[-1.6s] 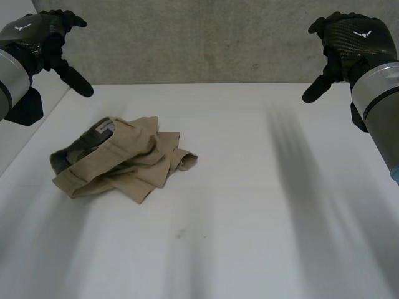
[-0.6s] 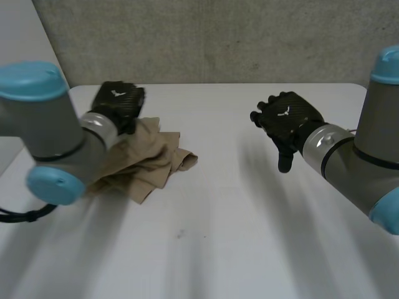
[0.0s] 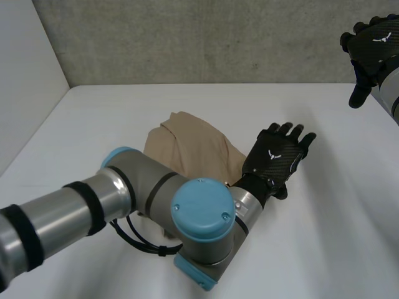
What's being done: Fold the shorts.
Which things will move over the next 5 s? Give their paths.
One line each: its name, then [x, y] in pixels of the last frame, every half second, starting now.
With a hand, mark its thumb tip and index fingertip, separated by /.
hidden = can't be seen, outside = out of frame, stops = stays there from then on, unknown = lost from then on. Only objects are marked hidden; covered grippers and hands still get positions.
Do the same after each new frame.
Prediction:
khaki shorts: [195, 174] [196, 174] [204, 173] [241, 161] [256, 157] [257, 157] [257, 155] [254, 149] [240, 150] [230, 151] [236, 167]
left robot hand: [283, 197]/[314, 135] [194, 176]/[211, 116] [126, 161]/[133, 103] [142, 168]/[152, 113] [179, 171]/[190, 125] [193, 163]/[200, 123] [192, 160]/[198, 124] [193, 155]/[198, 131] [159, 110]/[163, 97] [138, 116]/[143, 96] [136, 169]/[143, 138]
right robot hand: [354, 105]/[344, 47] [303, 145]/[295, 111] [268, 176]/[261, 156] [300, 166]/[291, 131] [278, 207]/[268, 165] [270, 219]/[261, 183] [277, 193]/[268, 172] [281, 139]/[271, 126] [297, 129]/[288, 116] [300, 141]/[290, 121] [292, 165]/[280, 135]

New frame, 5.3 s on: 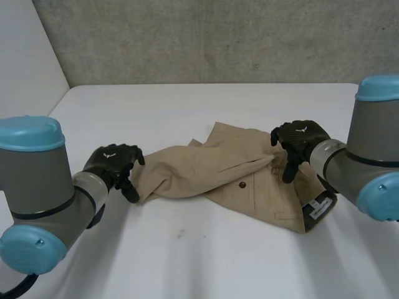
khaki shorts: [240, 176] [240, 174] [218, 102] [196, 107] [205, 151] [205, 152] [206, 153] [207, 153] [208, 154] [209, 154] [205, 210]
left robot hand: [135, 200]/[143, 163] [143, 172]/[146, 149] [132, 82]/[135, 68] [127, 139]/[133, 121] [128, 197]/[134, 173] [129, 202]/[137, 177] [130, 207]/[139, 182] [130, 211]/[140, 186] [125, 208]/[133, 189] [120, 204]/[125, 192] [107, 283]/[128, 252]
right robot hand: [287, 180]/[274, 144] [283, 159]/[274, 138] [297, 73]/[290, 57] [277, 133]/[267, 116] [282, 179]/[276, 164] [283, 181]/[277, 166] [284, 184]/[279, 169] [285, 186]/[280, 171] [288, 188]/[281, 173] [290, 191]/[282, 176] [314, 250]/[289, 232]

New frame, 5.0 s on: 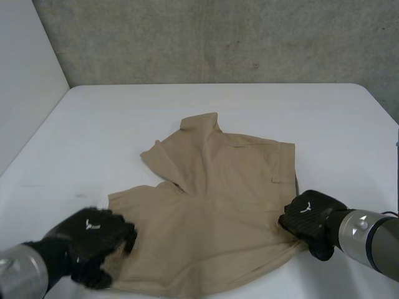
khaki shorts: [205, 210] [202, 213] [199, 211] [198, 211] [198, 211] [198, 211] [198, 211] [197, 209] [195, 204] [194, 199] [193, 197]
left robot hand: [107, 283]/[128, 252] [151, 158]/[167, 122] [131, 171]/[139, 153] [143, 144]/[156, 110] [166, 135]/[173, 121] [147, 125]/[152, 114] [176, 130]/[189, 102] [161, 137]/[169, 121] [137, 182]/[151, 140] [160, 249]/[170, 209] [172, 282]/[179, 242]
right robot hand: [314, 250]/[289, 232] [305, 244]/[287, 226] [303, 235]/[283, 215] [300, 233]/[281, 213] [299, 233]/[282, 214] [299, 234]/[282, 214] [300, 234]/[284, 214] [298, 225]/[283, 206] [284, 190]/[278, 174] [272, 170]/[267, 155] [267, 162]/[264, 146]

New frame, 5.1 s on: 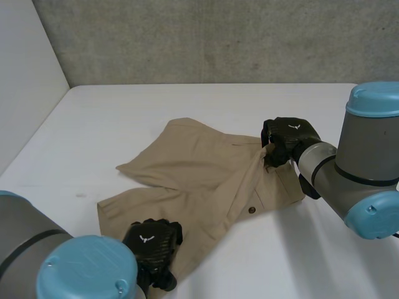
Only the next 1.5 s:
khaki shorts: [193, 197] [201, 192] [201, 188] [207, 189]
left robot hand: [173, 285]/[180, 244] [140, 231]/[144, 208] [110, 189]/[120, 174] [95, 189]/[111, 173]
right robot hand: [267, 161]/[264, 146] [283, 177]/[275, 161] [317, 229]/[298, 210] [335, 229]/[313, 211]

